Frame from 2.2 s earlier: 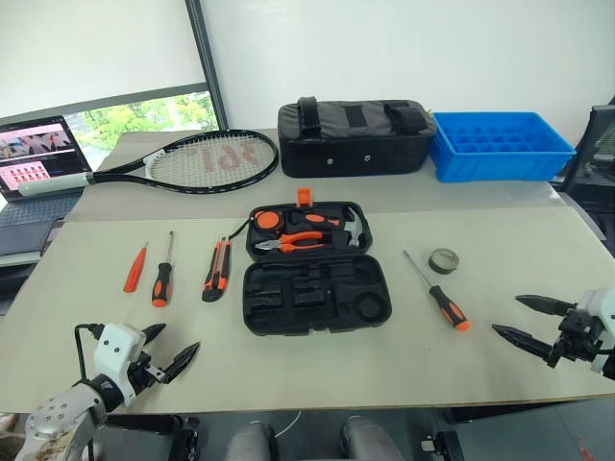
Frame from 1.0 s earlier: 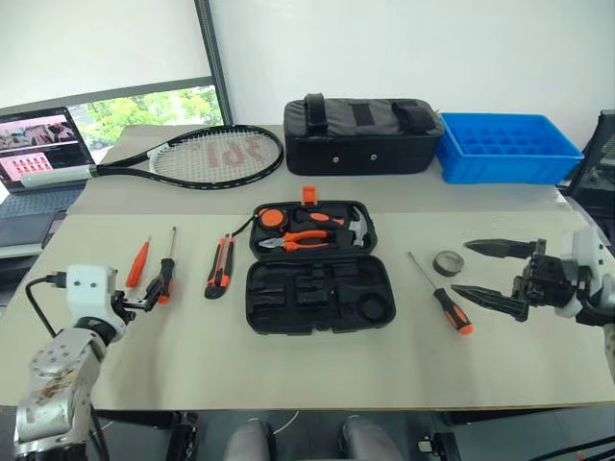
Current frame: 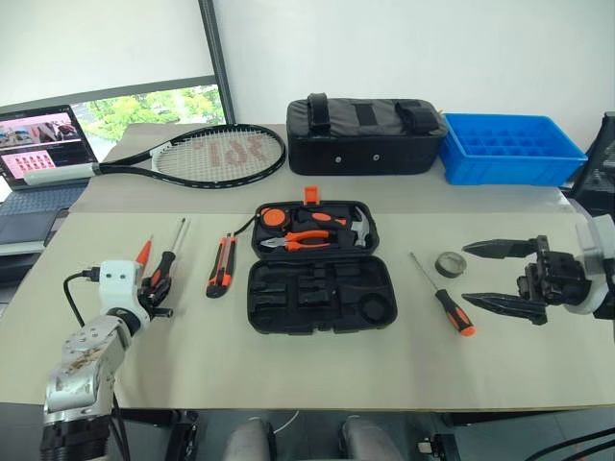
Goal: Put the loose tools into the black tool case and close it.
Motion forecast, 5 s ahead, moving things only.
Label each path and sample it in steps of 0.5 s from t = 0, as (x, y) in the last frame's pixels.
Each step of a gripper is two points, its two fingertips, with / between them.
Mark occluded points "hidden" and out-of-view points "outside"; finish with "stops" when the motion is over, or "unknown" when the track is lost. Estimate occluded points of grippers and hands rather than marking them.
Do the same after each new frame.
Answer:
black and orange Phillips screwdriver: (165, 262) (181, 233) (271, 251) (304, 261) (304, 264) stops
orange voltage tester pen: (140, 262) hidden (142, 260) (143, 260) (143, 260) (144, 261) (148, 261) stops
left gripper: (159, 277)/(170, 279) (175, 242)/(185, 249) (263, 251)/(266, 261) (295, 258)/(295, 267) (297, 260)/(297, 271) (309, 248)/(310, 258) (324, 246)/(326, 252) (329, 256)/(330, 261) (332, 261)/(333, 265) (333, 257)/(334, 261) (332, 263)/(332, 267)
right gripper: (462, 249)/(461, 296) (463, 245)/(462, 292) (478, 256)/(476, 301) (490, 262)/(485, 306) (495, 264)/(489, 309) (497, 266)/(491, 313) stops

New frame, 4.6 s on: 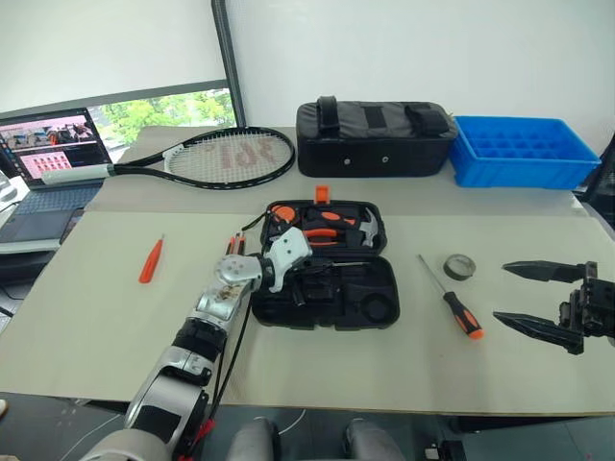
black and orange flathead screwdriver: (455, 303) (453, 303) (454, 303) (455, 303) (457, 304) (456, 303) (456, 303) (454, 299) (403, 275) (354, 269) (343, 274)
left gripper: (332, 261)/(332, 265) (332, 263)/(332, 268) (336, 262)/(337, 267) (337, 252)/(338, 255) (334, 258)/(335, 262) (324, 257)/(325, 265) (293, 253)/(291, 285) (275, 263)/(268, 309) (242, 263)/(243, 310) (218, 264)/(230, 310) (214, 265)/(229, 311)
right gripper: (502, 266)/(493, 313) (501, 269)/(491, 316) (496, 274)/(486, 319) (492, 278)/(481, 322) (490, 278)/(478, 323) (491, 284)/(475, 324) (477, 300)/(452, 325) (464, 302)/(450, 315) (413, 275)/(405, 288) (367, 264)/(362, 277) (349, 244)/(347, 271)

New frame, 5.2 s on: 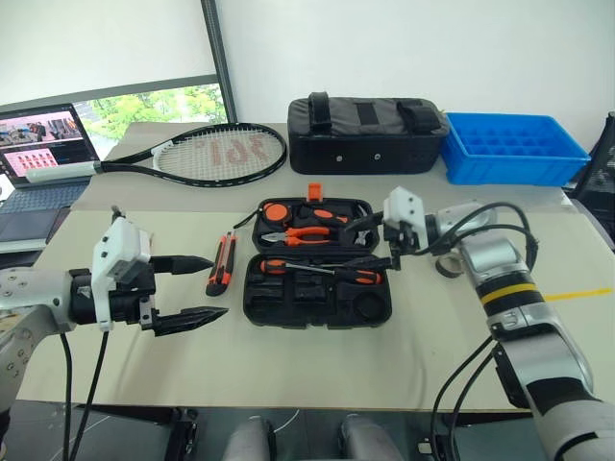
orange voltage tester pen: (141, 260) hidden hidden hidden hidden hidden (151, 254) (150, 255) (182, 260) (236, 269) (290, 278)
left gripper: (214, 264)/(229, 309) (215, 262)/(230, 306) (215, 262)/(227, 307) (212, 260)/(226, 304) (201, 256)/(224, 288) (171, 251)/(212, 260) (125, 260)/(165, 260) (138, 259)/(157, 260) (177, 260)/(184, 265) (230, 266)/(232, 274) (283, 271)/(280, 283)
right gripper: (344, 229)/(342, 265) (330, 243)/(330, 248) (328, 269)/(329, 274) (327, 270)/(328, 274) (339, 260)/(338, 271) (400, 223)/(391, 258) (429, 212)/(421, 254) (435, 209)/(426, 253) (440, 220)/(431, 265) (449, 238)/(439, 285) (458, 256)/(448, 304)

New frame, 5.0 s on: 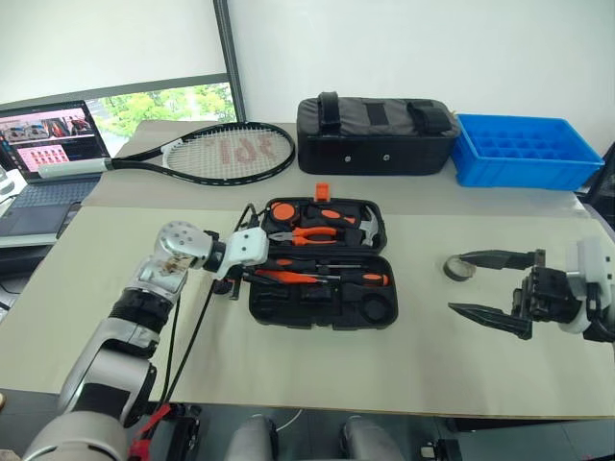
orange and black utility knife: (228, 263) (228, 263) (228, 263) (228, 263) (231, 263) (228, 264) (231, 263) (232, 258) (229, 239) (226, 219) (312, 283)
left gripper: (283, 271)/(280, 283) (287, 275)/(284, 287) (298, 253)/(294, 282) (306, 254)/(306, 258) (300, 278)/(299, 282) (301, 279)/(300, 284) (244, 255)/(267, 255) (218, 243)/(250, 242) (221, 231)/(245, 233) (225, 220)/(240, 225) (316, 272)/(315, 298)
right gripper: (458, 256)/(448, 304) (461, 258)/(448, 305) (462, 257)/(449, 305) (455, 251)/(443, 299) (454, 250)/(441, 298) (455, 255)/(442, 303) (443, 247)/(434, 294) (436, 240)/(428, 288) (440, 240)/(433, 288) (444, 239)/(437, 287) (456, 249)/(450, 298)

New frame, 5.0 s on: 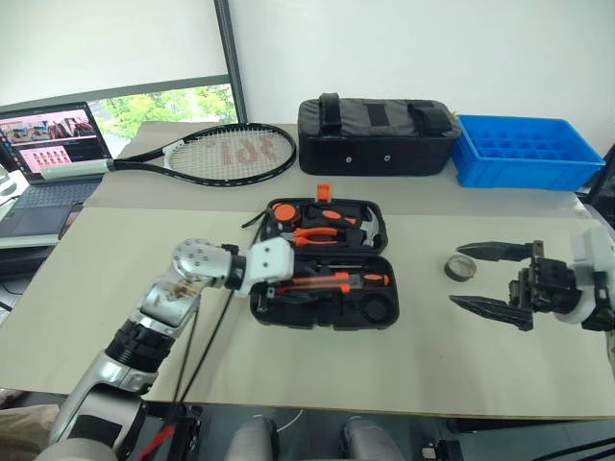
orange and black utility knife: (312, 283) (315, 304) (316, 301) (312, 284) (300, 287) (307, 293) (316, 302) stops
left gripper: (316, 272)/(315, 298) (316, 299)/(314, 319) (319, 295)/(317, 317) (315, 276)/(313, 298) (302, 280)/(299, 300) (309, 286)/(307, 304) (338, 266)/(323, 306) (329, 270)/(328, 276) (326, 289)/(324, 294) (328, 289)/(326, 294) (308, 270)/(306, 294)
right gripper: (456, 249)/(450, 298) (464, 254)/(456, 303) (469, 256)/(461, 306) (470, 257)/(462, 306) (470, 257)/(462, 306) (468, 259)/(459, 308) (466, 255)/(456, 304) (462, 249)/(453, 300) (459, 255)/(452, 305) (460, 258)/(452, 307) (461, 260)/(454, 294)

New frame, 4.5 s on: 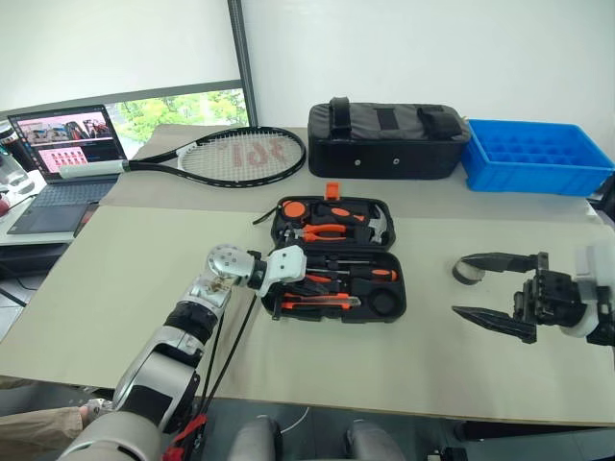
black and orange Phillips screwdriver: (319, 260) (316, 260) (312, 260) (309, 260) (309, 260) (309, 260) (309, 260) (309, 260) (308, 261) stops
black and orange flathead screwdriver: (356, 273) (353, 272) (350, 272) (346, 272) (346, 272) (346, 272) (346, 272) (346, 272) (345, 272) stops
orange voltage tester pen: (302, 279) (299, 279) (297, 279) (294, 279) (294, 279) (294, 279) (293, 279) (292, 279) (292, 280) stops
orange and black utility knife: (316, 302) (313, 301) (310, 301) (307, 301) (307, 301) (307, 301) (307, 302) (307, 302) (306, 303) (304, 305) (302, 307)
roll of black tape: (469, 271) (467, 268) (466, 266) (454, 266) (406, 283) (382, 293) (380, 296) (378, 299) (376, 301) stops
black plastic tool case: (333, 259) (330, 259) (328, 258) (325, 257) (325, 257) (325, 257) (324, 257) (324, 257) (323, 257) stops
left gripper: (328, 289)/(326, 294) (308, 270)/(306, 294) (289, 250)/(287, 294) (276, 239)/(274, 294) (267, 244)/(271, 295) (263, 240)/(269, 283) (261, 229)/(265, 255) (260, 217)/(261, 228) (259, 214)/(259, 219) (259, 217)/(259, 221) (258, 219)/(258, 224)
right gripper: (460, 258)/(452, 307) (461, 260)/(454, 294) (461, 261)/(456, 280) (451, 265)/(446, 275) (403, 286)/(397, 298) (379, 287)/(374, 298) (377, 262)/(373, 270) (374, 237)/(373, 243) (374, 227)/(374, 232) stops

